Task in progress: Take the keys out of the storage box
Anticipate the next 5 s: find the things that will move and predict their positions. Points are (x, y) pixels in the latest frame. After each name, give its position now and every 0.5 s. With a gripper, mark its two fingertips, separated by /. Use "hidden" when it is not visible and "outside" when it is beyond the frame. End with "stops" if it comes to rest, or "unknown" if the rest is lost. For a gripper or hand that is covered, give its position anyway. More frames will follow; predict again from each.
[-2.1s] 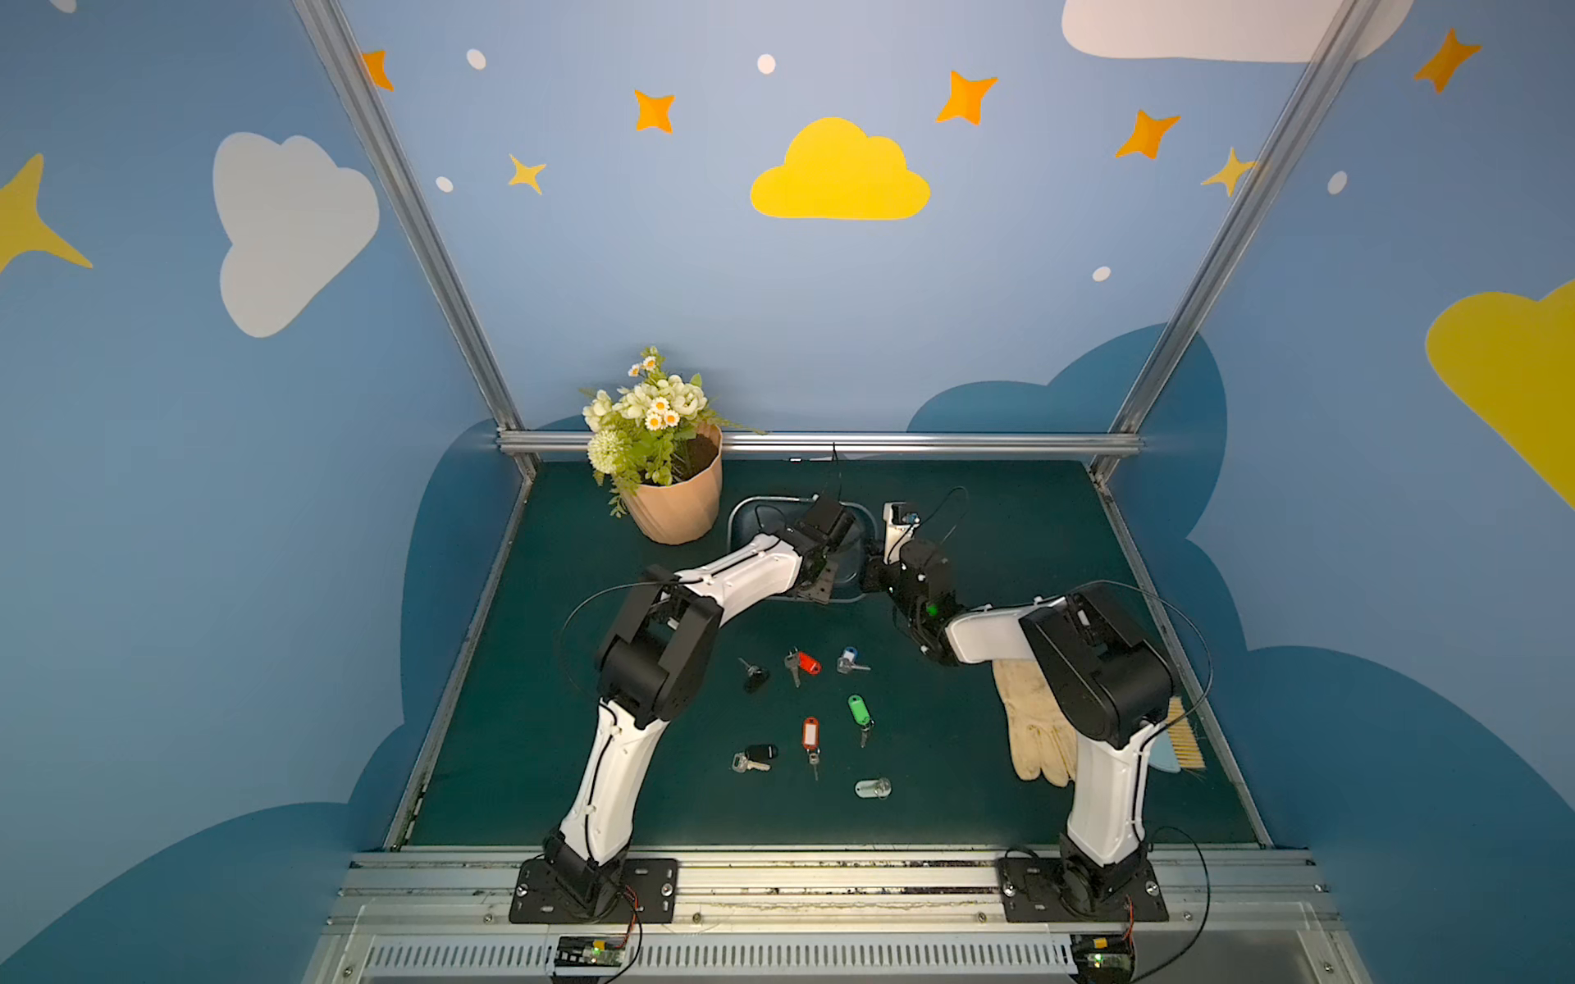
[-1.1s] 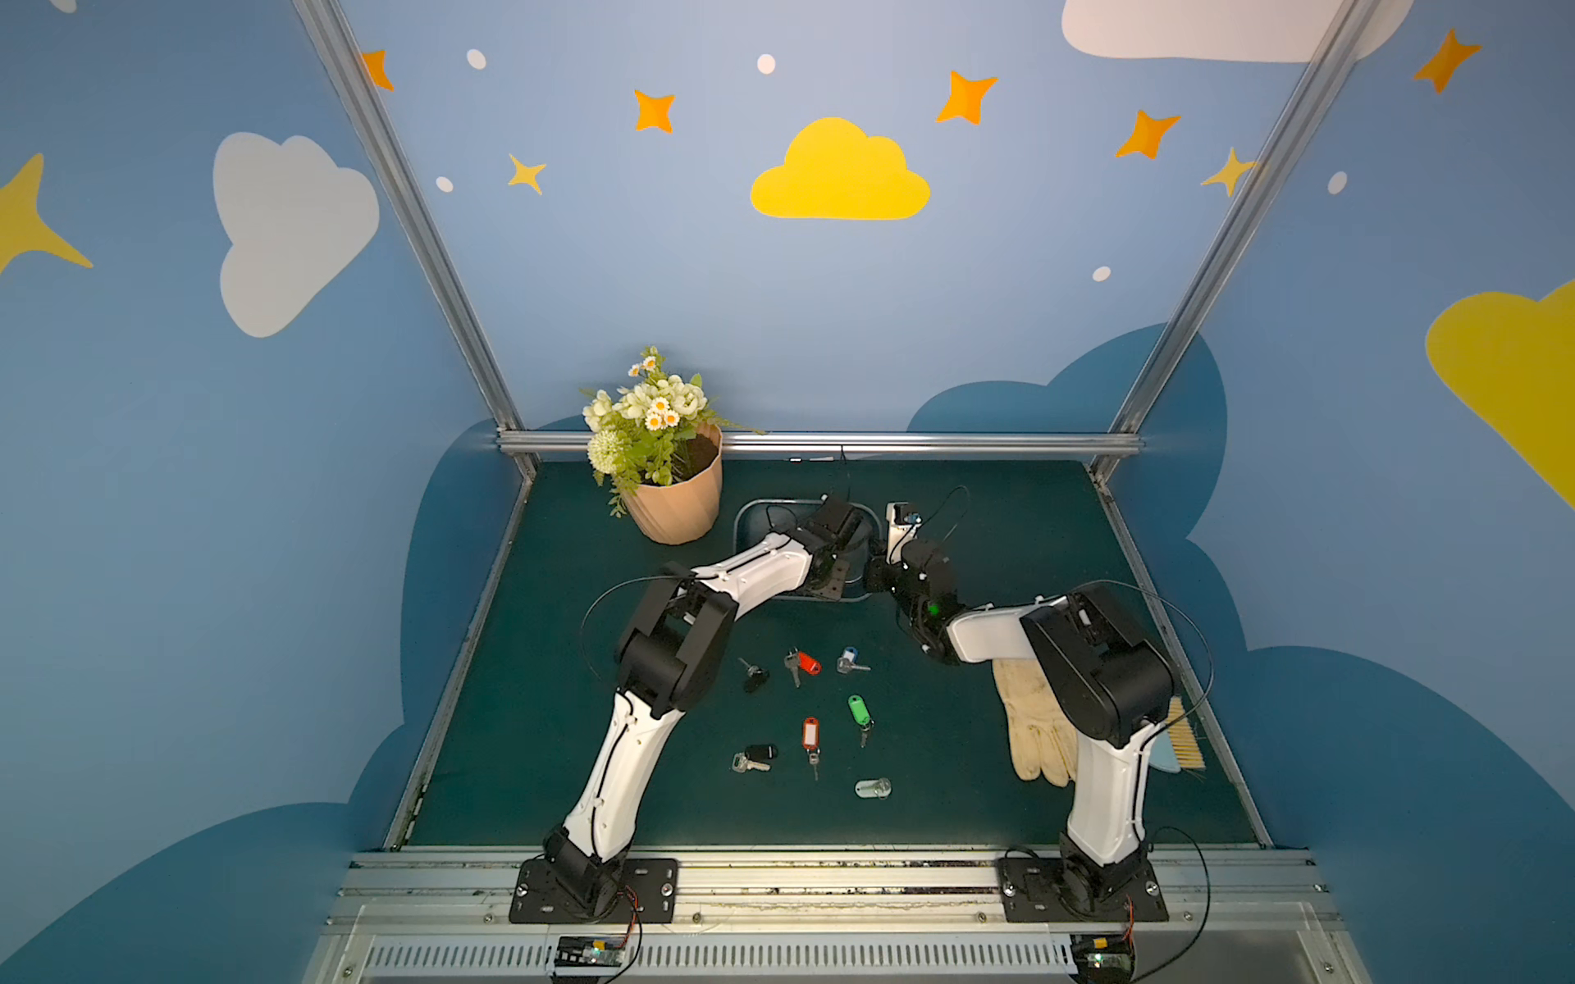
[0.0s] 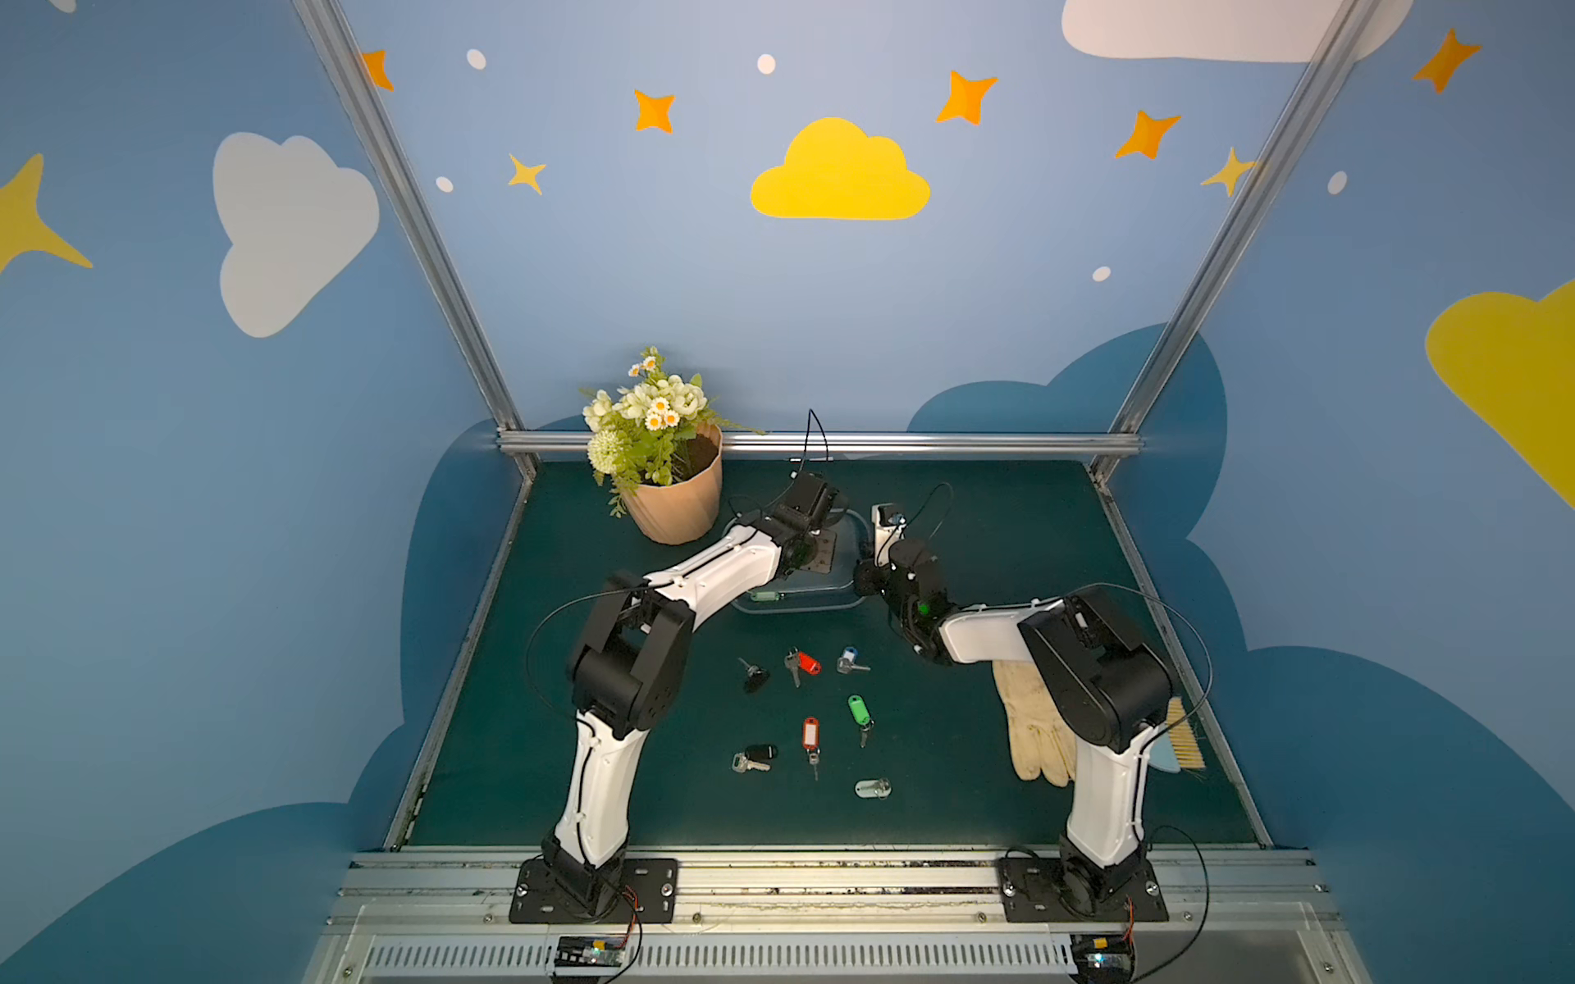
left gripper: (819, 561)/(827, 568) (790, 593)/(795, 600) (783, 671)/(785, 678) (791, 780)/(789, 787) (810, 800)/(808, 809) (805, 788)/(798, 805) (769, 778)/(764, 793) (756, 765)/(753, 777) (760, 749)/(757, 761) (763, 691)/(758, 713) (797, 613)/(795, 633)

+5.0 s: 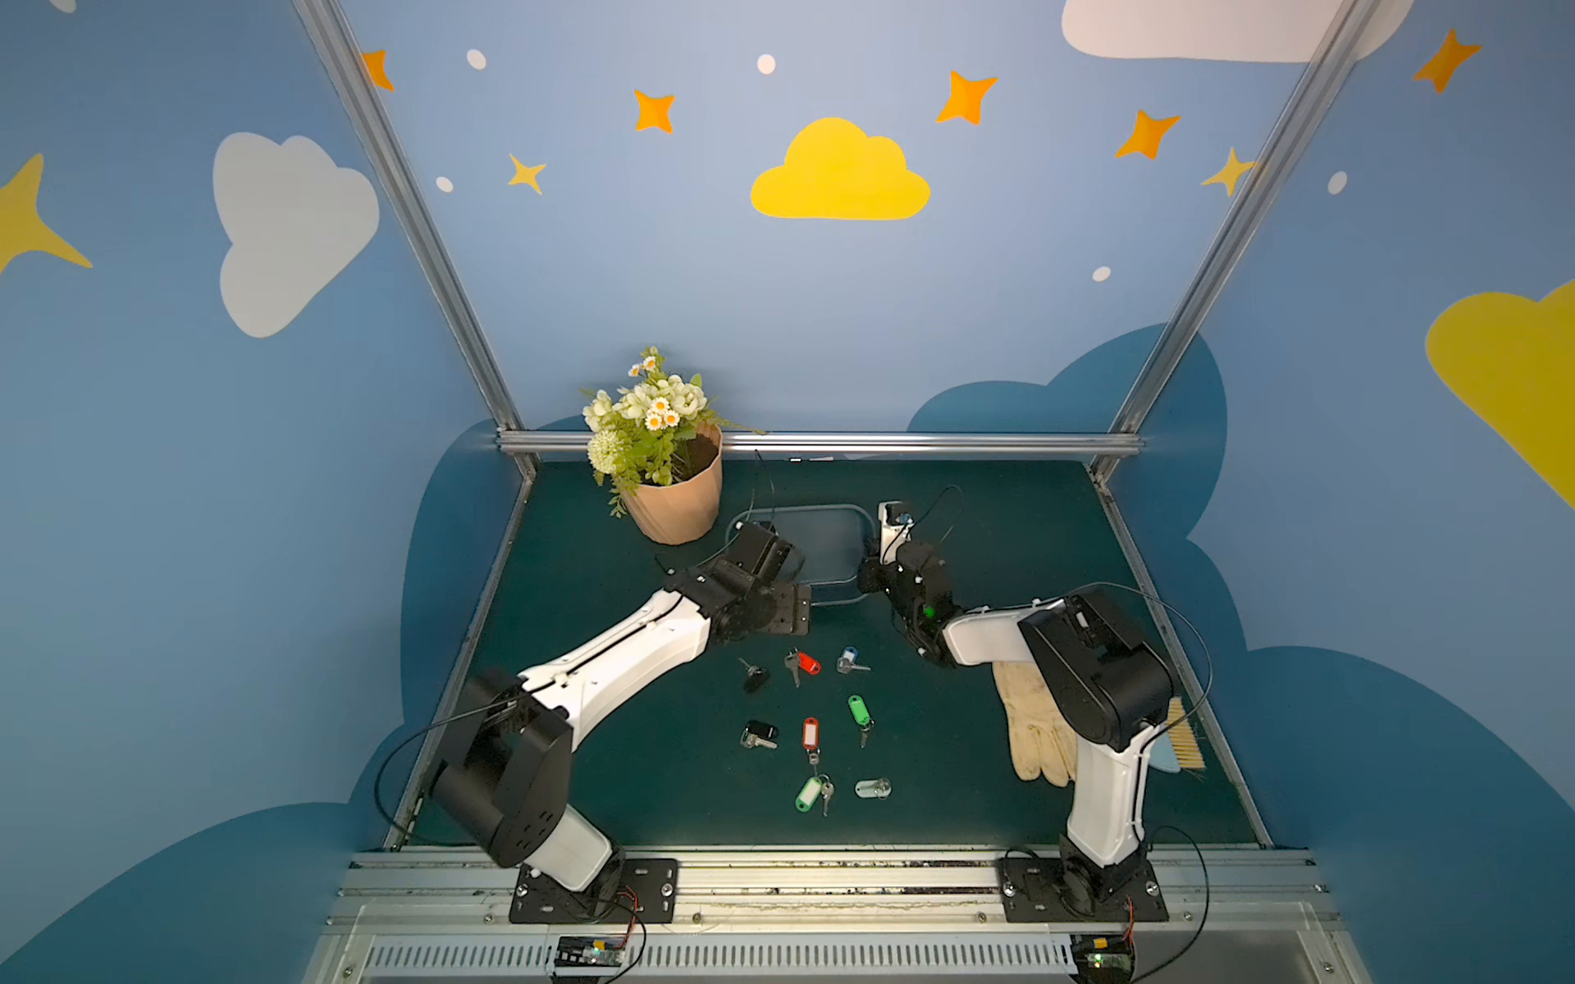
left gripper: (800, 608)/(797, 627) (817, 600)/(812, 615) (812, 595)/(810, 608) (809, 595)/(810, 605) (807, 597)/(810, 605) (814, 581)/(816, 588) (785, 644)/(785, 652) (759, 757)/(757, 764) (751, 817)/(749, 825) (760, 820)/(757, 827) (767, 814)/(764, 822)
right gripper: (864, 576)/(874, 578) (861, 576)/(871, 578) (865, 581)/(875, 584) (866, 583)/(876, 585) (866, 583)/(876, 585) (866, 579)/(876, 581) (875, 548)/(885, 551) (878, 563)/(888, 565) (879, 566)/(888, 568) (889, 551)/(898, 562) (909, 558)/(916, 579)

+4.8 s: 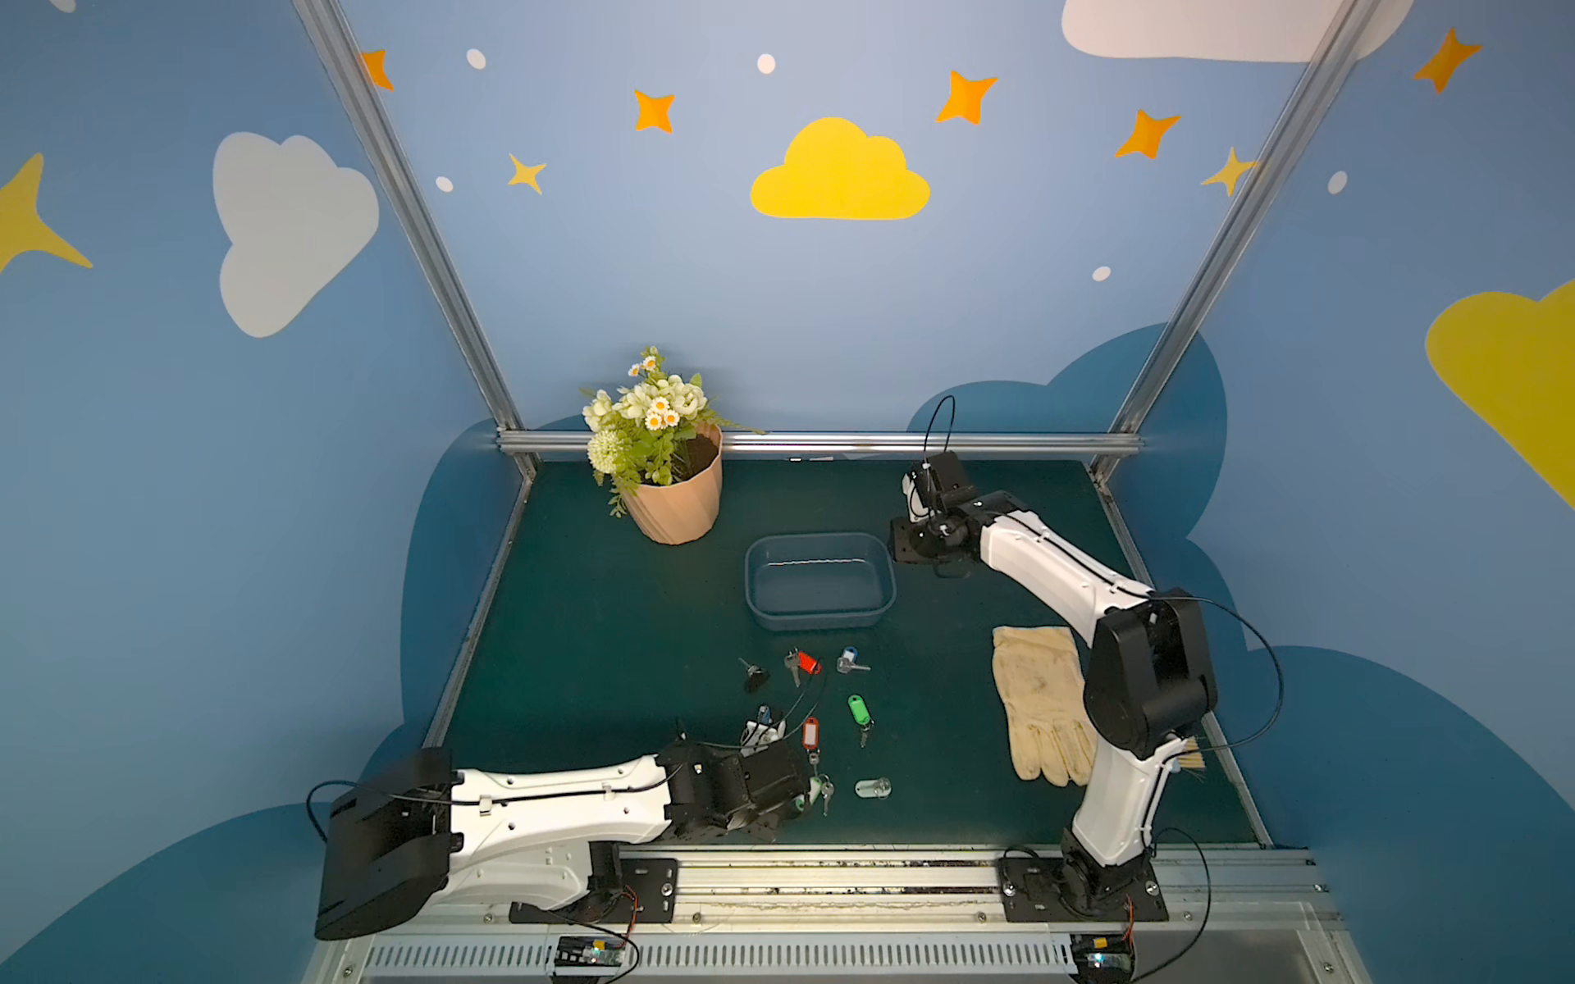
left gripper: (765, 817)/(763, 824) (760, 796)/(758, 805) (756, 790)/(753, 799) (765, 787)/(762, 797) (764, 783)/(761, 793) (758, 780)/(757, 790) (752, 774)/(752, 786) (745, 756)/(745, 777) (730, 722)/(730, 747) (716, 680)/(716, 706) (695, 647)/(695, 674)
right gripper: (896, 541)/(903, 558) (934, 578)/(940, 602) (942, 597)/(951, 629) (865, 731)/(864, 768) (796, 789)/(790, 826) (776, 788)/(780, 819) (766, 786)/(780, 808) (760, 790)/(769, 804) (781, 776)/(786, 790) (887, 696)/(889, 718) (976, 641)/(976, 668)

